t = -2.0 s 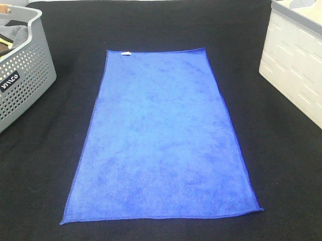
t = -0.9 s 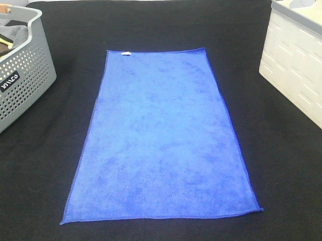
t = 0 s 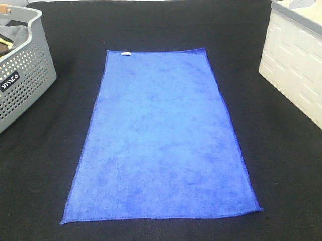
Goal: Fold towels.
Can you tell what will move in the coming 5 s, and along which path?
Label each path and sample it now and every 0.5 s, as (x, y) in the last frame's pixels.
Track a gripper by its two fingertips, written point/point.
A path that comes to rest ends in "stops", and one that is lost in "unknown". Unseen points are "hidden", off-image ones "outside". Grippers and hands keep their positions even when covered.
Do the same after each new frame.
left gripper: outside outside outside outside outside outside outside (66, 155)/(64, 169) (94, 175)/(78, 188) (98, 179)/(90, 187) (92, 194)/(90, 197)
right gripper: outside outside outside outside outside outside outside (248, 163)/(257, 172) (227, 173)/(245, 181) (216, 180)/(231, 186) (223, 182)/(228, 186)

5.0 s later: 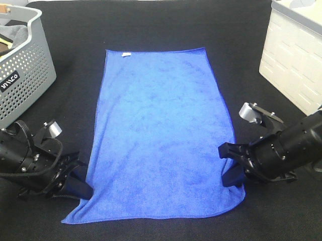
blue towel: (160, 142) (158, 145) (152, 163) (152, 155) (152, 127) (152, 110) (152, 94) (152, 92) (152, 95) stops
left gripper: (92, 194)/(90, 197) (79, 193)/(77, 197) (52, 227)/(49, 231) (57, 208)/(54, 212) (77, 134)/(75, 137) (94, 86)/(92, 88) (99, 58)/(97, 61) (103, 55)/(98, 57) (107, 59)/(98, 60) (110, 72)/(86, 76) (101, 80)/(71, 88)
right gripper: (223, 182)/(228, 186) (231, 184)/(235, 188) (242, 217)/(247, 221) (238, 198)/(243, 202) (222, 123)/(226, 126) (210, 79)/(213, 82) (206, 61)/(209, 63) (201, 61)/(214, 62) (196, 66)/(221, 66) (199, 71)/(228, 72) (204, 76)/(236, 79)

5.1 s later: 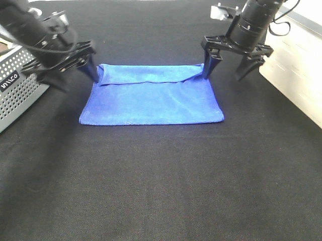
blue towel: (152, 95) (152, 95) (152, 95) (152, 95) (154, 96) (155, 106) (155, 125) (155, 123) (155, 108) (155, 104) (155, 105)
left gripper: (98, 82)/(67, 91) (97, 93)/(67, 104) (96, 104)/(69, 116) (99, 111)/(77, 120) (101, 115)/(91, 118) (90, 129)/(85, 131) (78, 150)/(72, 153) (79, 138)/(73, 141) (88, 101)/(82, 104) (95, 98)/(88, 100) (100, 97)/(84, 103)
right gripper: (206, 78)/(238, 80) (210, 83)/(239, 89) (213, 90)/(239, 98) (207, 106)/(231, 116) (203, 109)/(220, 113) (220, 124)/(226, 125) (231, 141)/(236, 142) (231, 131)/(236, 132) (225, 97)/(230, 98) (220, 96)/(226, 98) (219, 95)/(231, 99)

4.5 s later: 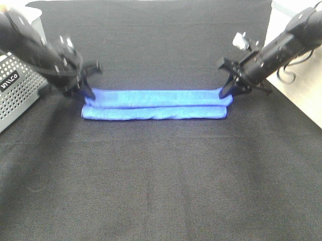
blue towel: (155, 104) (155, 105) (155, 106) (153, 105) (145, 103) (137, 102) (135, 94) (153, 97) (159, 102) stops
left gripper: (95, 98)/(88, 99) (100, 97)/(84, 103) (105, 96)/(80, 106) (105, 94)/(78, 105) (96, 89)/(78, 96) (86, 84)/(78, 87) (109, 63)/(102, 67) (163, 68)/(154, 73) (199, 56)/(180, 71) (164, 21)/(144, 38) (142, 18)/(121, 33)
right gripper: (220, 96)/(226, 97) (219, 95)/(230, 99) (217, 94)/(235, 101) (216, 93)/(238, 102) (216, 93)/(238, 102) (216, 93)/(238, 102) (216, 94)/(238, 103) (216, 96)/(238, 106) (216, 91)/(237, 103) (178, 69)/(199, 85) (149, 70)/(169, 89)

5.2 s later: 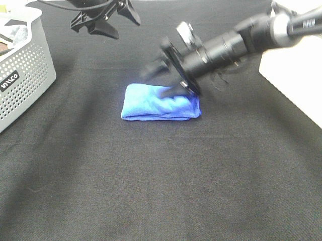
left gripper: (140, 24)/(118, 38) (137, 24)/(114, 37) (135, 23)/(111, 36) outside (28, 3)/(21, 13) outside outside outside outside outside outside
right gripper: (142, 76)/(161, 95) (162, 89)/(180, 105) (184, 90)/(203, 103) (214, 60)/(240, 68) (254, 37)/(286, 42) outside outside outside outside outside outside

